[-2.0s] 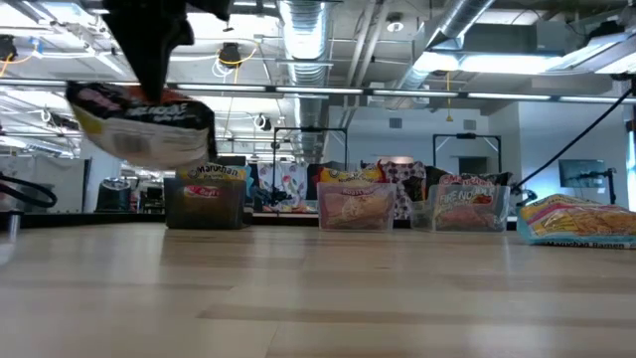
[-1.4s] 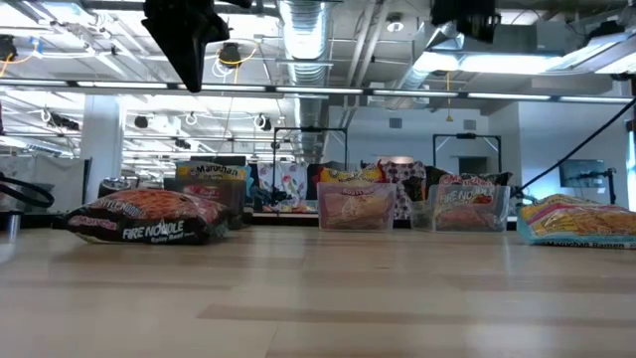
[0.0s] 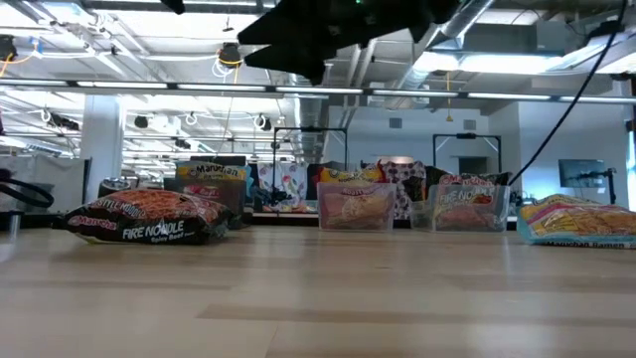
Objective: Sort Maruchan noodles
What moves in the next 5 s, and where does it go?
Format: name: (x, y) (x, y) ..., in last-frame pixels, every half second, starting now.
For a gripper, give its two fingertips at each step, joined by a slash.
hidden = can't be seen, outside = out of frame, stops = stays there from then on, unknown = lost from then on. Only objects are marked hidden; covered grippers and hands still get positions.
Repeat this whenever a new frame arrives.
black Fire Noodle packet: (145, 217) (145, 217) (145, 217) (152, 217) (166, 215) (180, 211) (225, 196) (270, 162) (339, 130) (412, 124) (461, 144)
robot's right gripper: (243, 37)/(249, 60) (200, 79)/(210, 92) (177, 152)/(188, 157) (177, 203)/(189, 200) (202, 222)/(210, 218) (210, 220)/(210, 220) (252, 175)/(252, 175) (279, 135)/(279, 135) (343, 98)/(343, 98) (415, 101)/(415, 101) (465, 125)/(465, 125)

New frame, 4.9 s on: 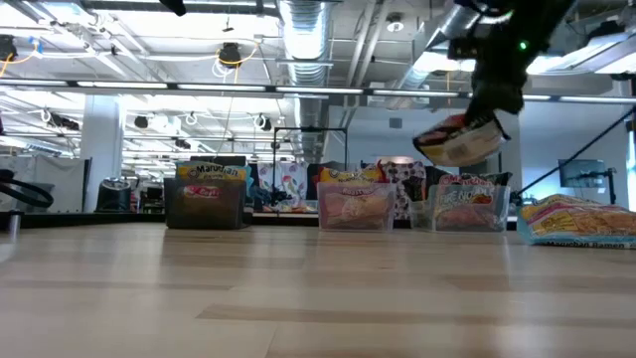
black Fire Noodle packet: (460, 139) (463, 163) (465, 184) (467, 183) (470, 184) (470, 183) (471, 183) (471, 184) (466, 186) stops
robot's left gripper: (185, 13)/(185, 13) (195, 17)/(195, 17) stops
robot's right gripper: (462, 120)/(462, 120) (469, 145)/(469, 145) (472, 170)/(471, 169) (472, 179)/(471, 177) (482, 182)/(479, 177) (481, 176)/(478, 170) (488, 154)/(486, 150) (487, 167)/(488, 166) (482, 188)/(483, 187) (474, 169)/(475, 169) (486, 169)/(487, 169)

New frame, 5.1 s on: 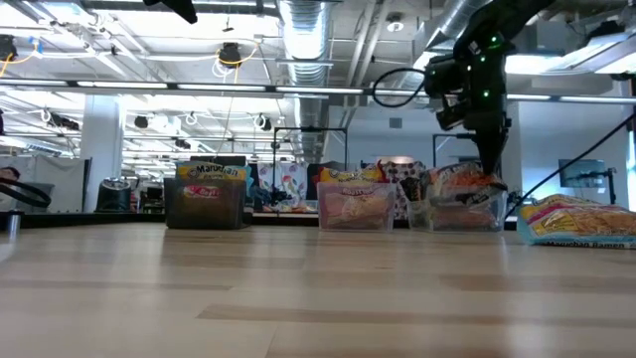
robot's right gripper: (487, 174)/(488, 174) (480, 190)/(482, 189) (493, 185)/(495, 184) (462, 172)/(465, 172) (464, 195)/(466, 194) (464, 166)/(466, 167) (492, 123)/(495, 124) (546, 102)/(549, 104) (592, 94)/(595, 98) (615, 165)/(621, 164) (596, 204)/(605, 198)

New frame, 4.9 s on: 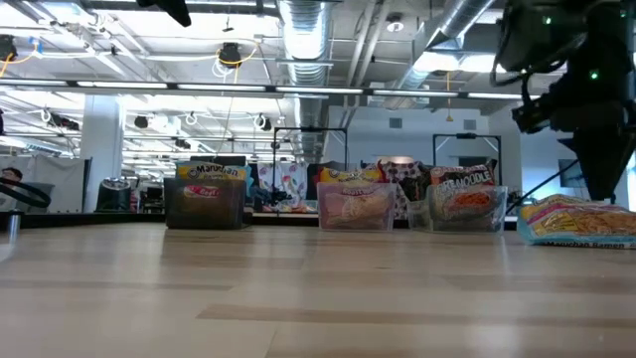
blue and yellow beef ramen packet: (582, 222) (585, 223) (587, 222) (574, 217) (559, 215) (450, 138) (400, 99) (368, 77) (365, 80) (361, 76) (352, 68)
robot's left gripper: (190, 25)/(190, 25) (189, 24)/(189, 24) (189, 24)/(189, 24) (186, 24)/(186, 24) (175, 41)/(179, 31) (201, 42)/(211, 27) (246, 43)/(257, 24) (283, 51)/(295, 32) (311, 59)/(323, 41) (321, 52)/(332, 33) (327, 43)/(336, 21)
robot's right gripper: (597, 197)/(605, 193) (598, 229)/(606, 218) (603, 230)/(605, 228) (581, 207)/(581, 207) (563, 200)/(563, 200) (454, 128)/(454, 128) (387, 76)/(387, 76) (373, 69)/(373, 70) (371, 73)/(371, 73) (368, 70)/(368, 70) (360, 57)/(360, 57)

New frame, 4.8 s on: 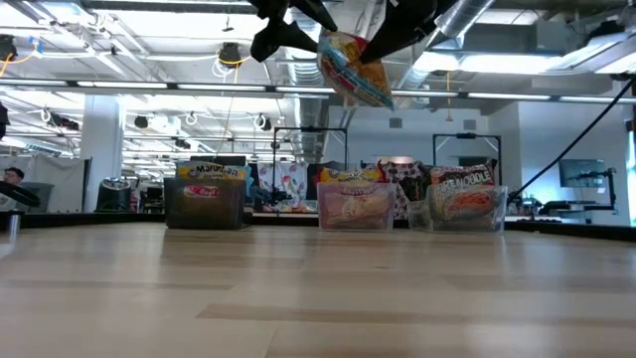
blue and yellow beef ramen packet: (355, 69) (349, 66) (342, 66) (317, 75) (277, 89) (259, 96) (241, 104) (229, 113) (224, 124) (220, 135) (211, 152)
robot's left gripper: (323, 49)/(334, 30) (329, 38)/(336, 20) (332, 30)/(332, 30) (312, 48)/(312, 48) (273, 47)/(273, 47) (261, 49)/(261, 49) (244, 52)/(244, 52) (238, 80)/(238, 80) (236, 102)/(236, 102) (217, 99)/(217, 99) (210, 122)/(210, 122)
robot's right gripper: (362, 61)/(362, 61) (357, 53)/(357, 53) (357, 54)/(358, 55) (358, 41)/(363, 46) (367, 28)/(371, 34) (364, 32)/(368, 38) (362, 28)/(367, 35) (362, 28)/(367, 36) (362, 29)/(368, 37) (357, 50)/(363, 56) (349, 68)/(356, 72)

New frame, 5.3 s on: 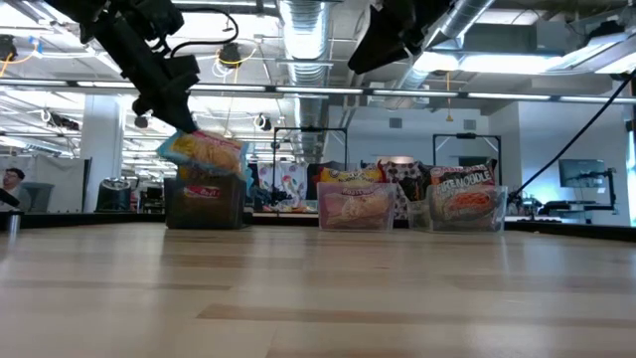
blue and yellow beef ramen packet: (205, 159) (205, 165) (205, 165) (207, 162) (206, 162) (207, 160) (208, 159) (208, 158) (208, 159) (208, 166) (208, 174)
robot's left gripper: (197, 132)/(197, 132) (197, 134)/(198, 134) (194, 135)/(199, 134) (197, 133)/(201, 131) (196, 133)/(200, 132) (196, 133)/(203, 129) (196, 120)/(203, 117) (211, 76)/(212, 69) (210, 132)/(211, 130) (205, 160)/(207, 158) (211, 166)/(214, 165)

